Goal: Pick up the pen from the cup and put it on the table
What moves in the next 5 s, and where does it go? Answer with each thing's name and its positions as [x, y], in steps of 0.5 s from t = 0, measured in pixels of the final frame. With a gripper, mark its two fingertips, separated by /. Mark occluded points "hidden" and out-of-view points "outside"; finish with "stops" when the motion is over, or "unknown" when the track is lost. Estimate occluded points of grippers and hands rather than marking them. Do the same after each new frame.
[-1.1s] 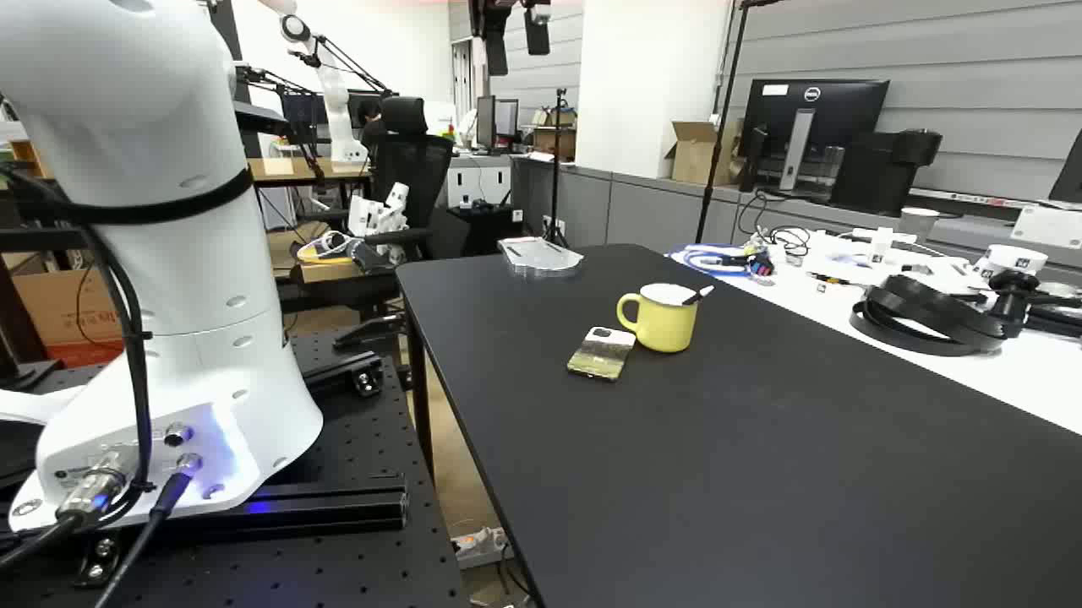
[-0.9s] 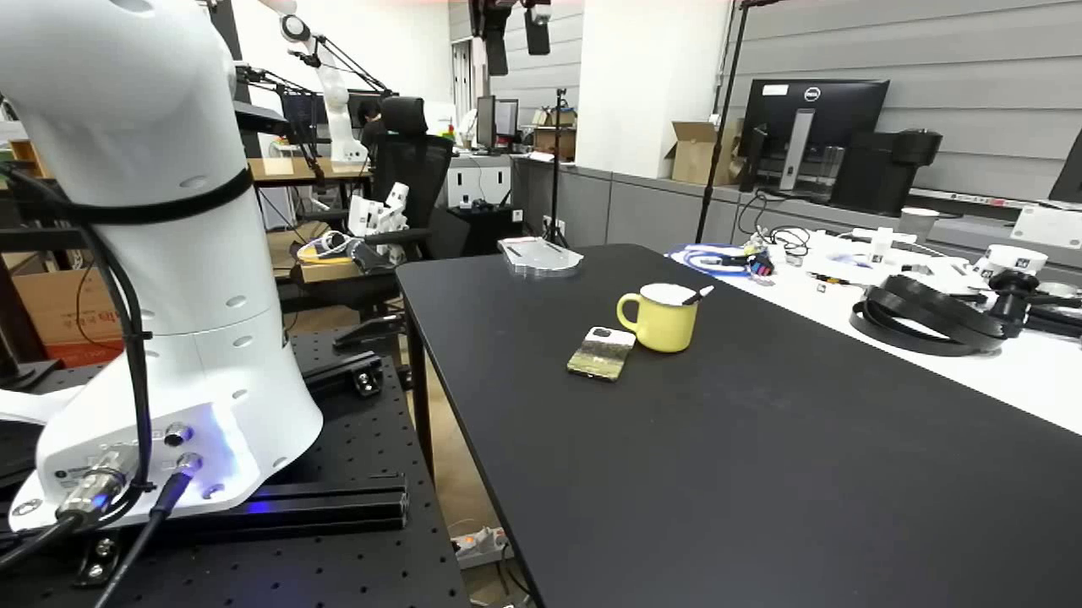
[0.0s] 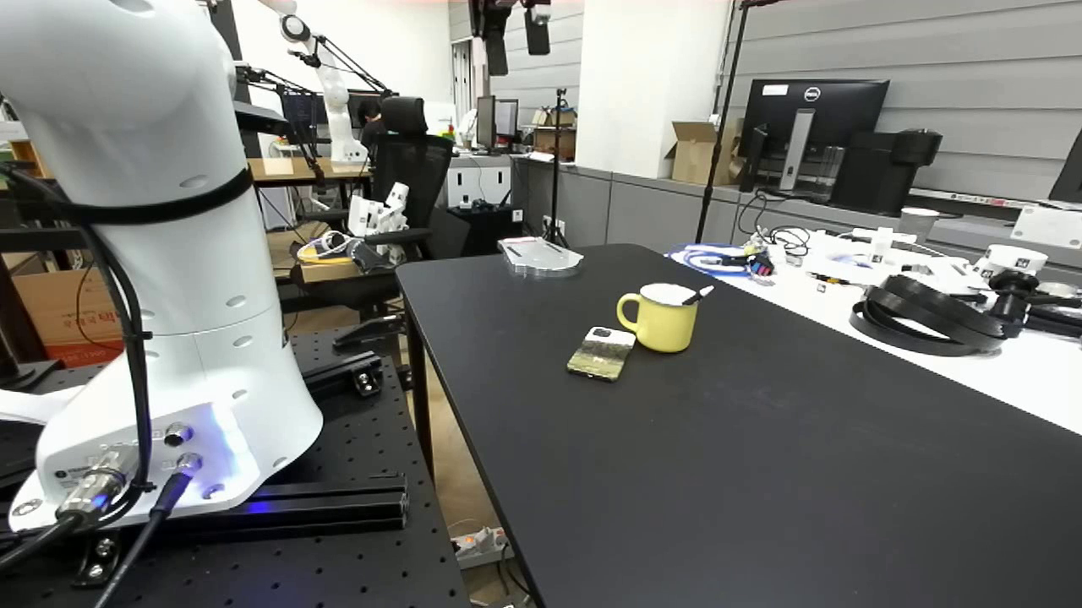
gripper: [541, 53]/[503, 73] [569, 59]/[528, 75] [690, 88]/[643, 95] [781, 125]/[741, 125] [790, 188]/[770, 174] [791, 191]/[773, 176] [768, 252]/[758, 234] [727, 299]/[729, 280] [703, 298]/[710, 281] [700, 302]/[706, 290] [702, 301]/[703, 297]

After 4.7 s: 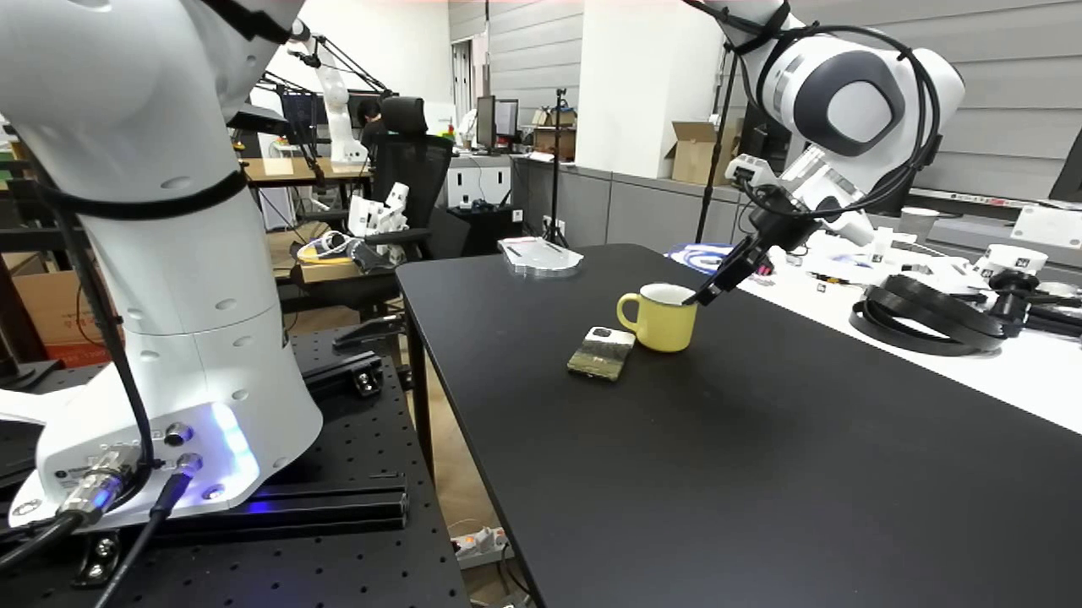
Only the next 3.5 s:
black and white pen: [681, 306] [680, 304] [696, 273] [730, 239] [757, 283] [764, 316] [752, 336] [754, 336]
gripper: [701, 302]/[706, 293] [703, 299]/[704, 297] [722, 259]/[723, 257] [762, 216]/[763, 213] [789, 258]/[792, 254] [786, 324]/[789, 321] [786, 314]/[797, 301] [793, 264]/[806, 237]

